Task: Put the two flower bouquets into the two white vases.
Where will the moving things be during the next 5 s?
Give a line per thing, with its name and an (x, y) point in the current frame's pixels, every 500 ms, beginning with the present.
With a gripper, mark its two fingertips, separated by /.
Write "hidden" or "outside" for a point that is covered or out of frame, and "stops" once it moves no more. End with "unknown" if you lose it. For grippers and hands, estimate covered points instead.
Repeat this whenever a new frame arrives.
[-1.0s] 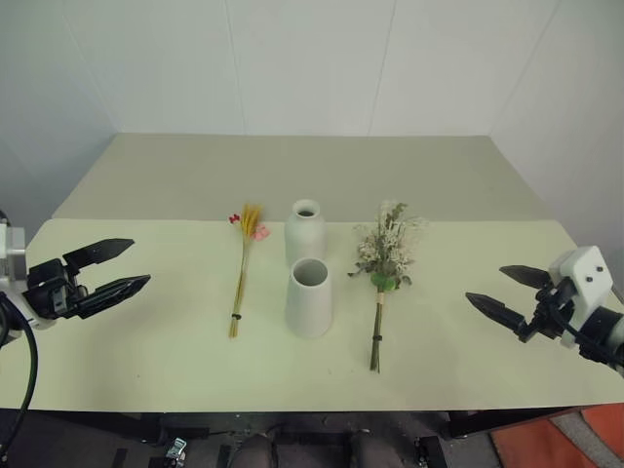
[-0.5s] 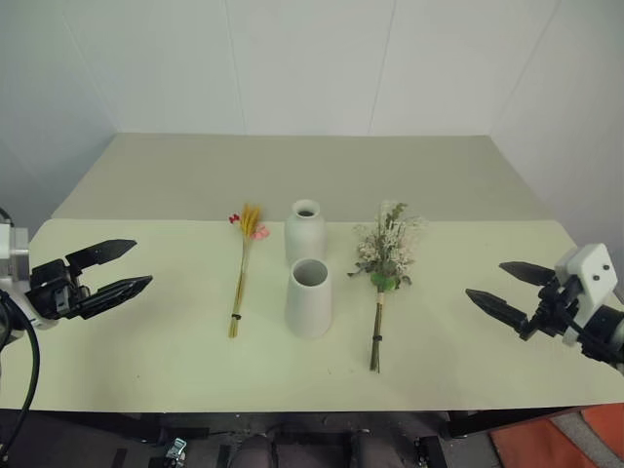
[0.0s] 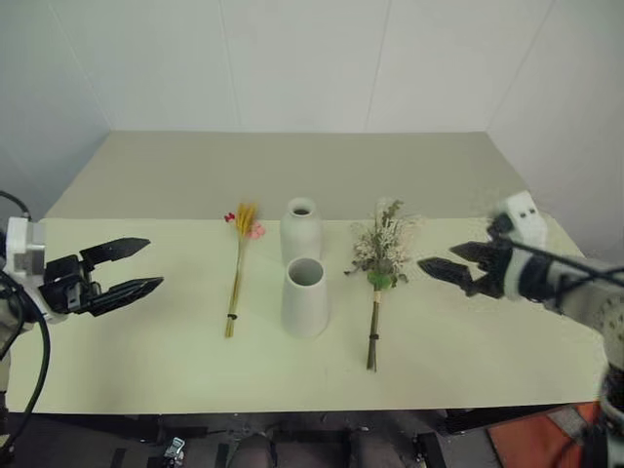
white and pink bouquet with green leaves: (384, 267) (383, 267) (372, 265) (367, 220) (393, 51) (334, 55) (318, 75) (302, 94) (305, 111) (309, 130) (305, 131)
yellow wheat bouquet with pink flowers: (241, 257) (239, 257) (233, 258) (229, 259) (225, 259) (225, 259) (225, 259) (225, 259) (230, 258) (238, 256) (238, 256)
left gripper: (151, 242)/(164, 279) (156, 242)/(168, 280) (159, 245)/(170, 282) (154, 249)/(167, 285) (142, 249)/(157, 284) (139, 252)/(156, 287) (144, 251)/(161, 286) (148, 249)/(166, 284) (165, 244)/(189, 274) (189, 243)/(223, 262) (225, 252)/(256, 262)
right gripper: (449, 249)/(417, 262) (410, 281)/(379, 292) (378, 287)/(354, 296) (376, 249)/(369, 254) (384, 100)/(374, 101) (319, 104)/(306, 103) (307, 131)/(288, 135) (296, 158)/(269, 167) (351, 180)/(319, 200) (435, 203)/(407, 231) (486, 238)/(458, 270)

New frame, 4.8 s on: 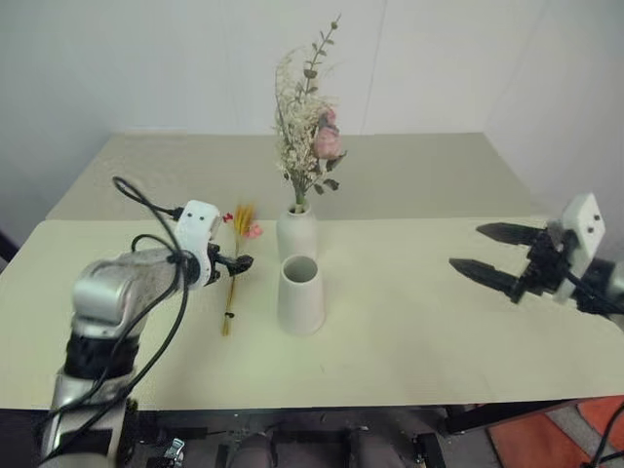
yellow wheat bouquet with pink flowers: (238, 256) (238, 256) (236, 255) (240, 254) (239, 185) (269, 158) (299, 131) (333, 144) (349, 209) stops
left gripper: (222, 248)/(253, 259) (230, 259)/(260, 265) (225, 263)/(244, 266) (235, 261)/(243, 262) (237, 215)/(243, 218) (265, 209)/(271, 212) (293, 202)/(300, 205) (317, 203)/(320, 212) (271, 211)/(269, 238) (203, 223)/(206, 259) (170, 237)/(172, 277)
right gripper: (475, 228)/(449, 260) (502, 253)/(473, 285) (507, 256)/(475, 287) (503, 264)/(477, 302) (514, 268)/(490, 312) (512, 275)/(489, 319) (510, 283)/(488, 327) (509, 288)/(486, 332) (509, 287)/(486, 331) (512, 280)/(489, 322) (509, 274)/(486, 318)

